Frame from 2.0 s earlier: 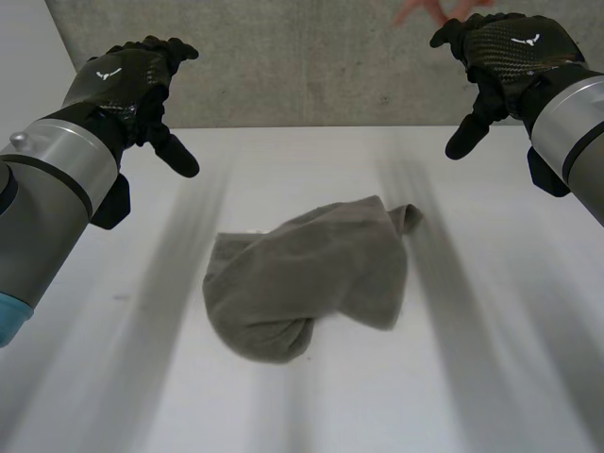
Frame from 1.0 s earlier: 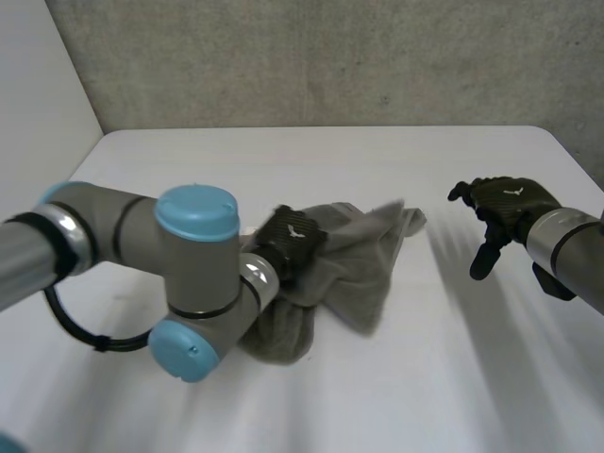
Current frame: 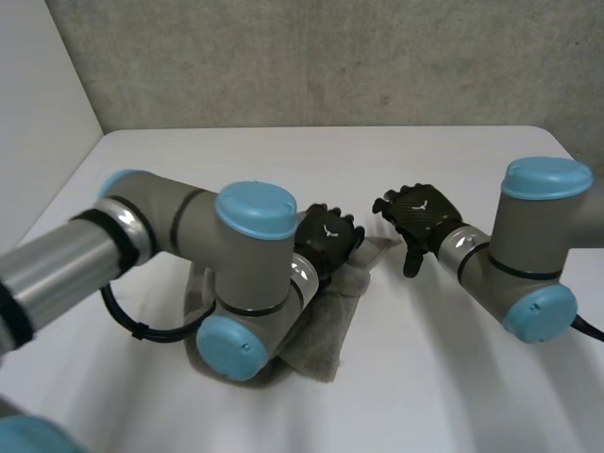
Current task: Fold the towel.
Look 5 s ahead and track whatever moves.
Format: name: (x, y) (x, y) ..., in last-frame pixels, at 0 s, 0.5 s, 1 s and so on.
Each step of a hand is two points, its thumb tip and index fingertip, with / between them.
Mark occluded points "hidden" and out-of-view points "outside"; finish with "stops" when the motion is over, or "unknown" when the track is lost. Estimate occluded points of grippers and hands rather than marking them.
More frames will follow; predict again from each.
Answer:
gray towel: (281, 295) (278, 296) (277, 296) (286, 253) (288, 173) (304, 242) (311, 257) (310, 254) (309, 249) (308, 243) (308, 252)
left robot hand: (331, 282)/(361, 231) (328, 279)/(347, 255) (315, 276)/(331, 252) (308, 143)/(319, 118) (179, 176)/(187, 155) (182, 290)/(199, 215) (207, 309)/(241, 233) (193, 275)/(226, 212) (168, 234)/(196, 182) (143, 193)/(165, 153) (144, 232)/(165, 193)
right robot hand: (410, 274)/(375, 210) (389, 274)/(362, 230) (379, 275)/(349, 221) (386, 169)/(369, 148) (436, 181)/(419, 165) (449, 269)/(430, 251) (452, 286)/(432, 267) (476, 252)/(454, 232) (506, 210)/(481, 188) (536, 168)/(509, 144) (521, 203)/(495, 180)

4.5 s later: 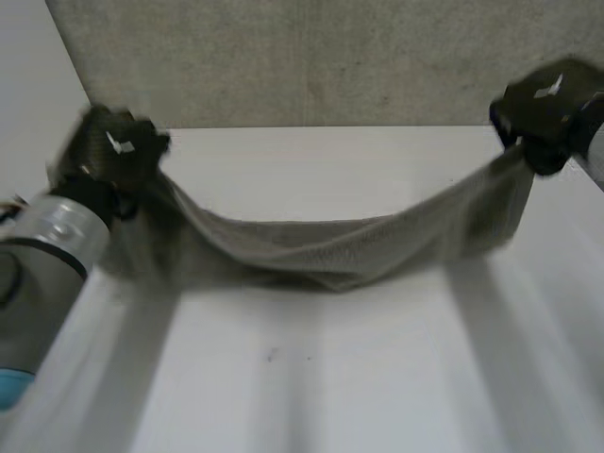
gray towel: (308, 243) (308, 252) (308, 260) (308, 260) (306, 226) (304, 192) (301, 221) (299, 220) (299, 221) (304, 224) (317, 258)
left robot hand: (143, 193)/(165, 153) (144, 232)/(165, 193) (144, 270)/(165, 234) (145, 294)/(165, 261) (145, 265)/(163, 233) (145, 235)/(161, 205) (124, 263)/(139, 228) (118, 262)/(134, 228) (115, 262)/(130, 228) (113, 280)/(131, 244) (114, 337)/(143, 295)
right robot hand: (536, 168)/(509, 144) (521, 203)/(495, 180) (505, 237)/(480, 216) (491, 261)/(467, 240) (480, 240)/(458, 220) (470, 219)/(448, 199) (462, 278)/(444, 257) (460, 265)/(440, 241) (449, 269)/(431, 245) (480, 278)/(459, 254) (536, 308)/(509, 288)

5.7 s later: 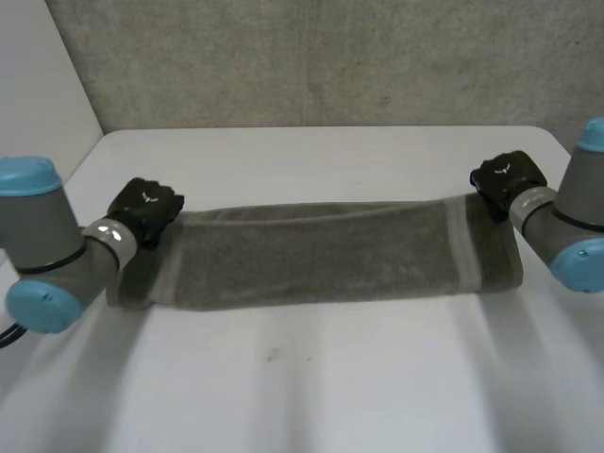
gray towel: (319, 252) (320, 242) (319, 245) (344, 250) (386, 257) (312, 259) (312, 259) (313, 258) (331, 270) (338, 277) (335, 277)
left robot hand: (156, 242)/(179, 208) (157, 229)/(179, 169) (147, 270)/(173, 187) (144, 293)/(170, 207) (142, 295)/(169, 209) (137, 294)/(162, 208) (159, 282)/(187, 195) (244, 273)/(278, 186) (230, 277)/(256, 190) (218, 260)/(240, 167) (286, 264)/(304, 173)
right robot hand: (496, 217)/(479, 192) (502, 216)/(479, 160) (502, 266)/(479, 217) (531, 266)/(513, 240) (587, 226)/(573, 209) (267, 290)/(243, 261) (324, 281)/(287, 208) (415, 296)/(395, 255) (393, 261)/(371, 225) (365, 280)/(321, 219) (399, 280)/(363, 204)

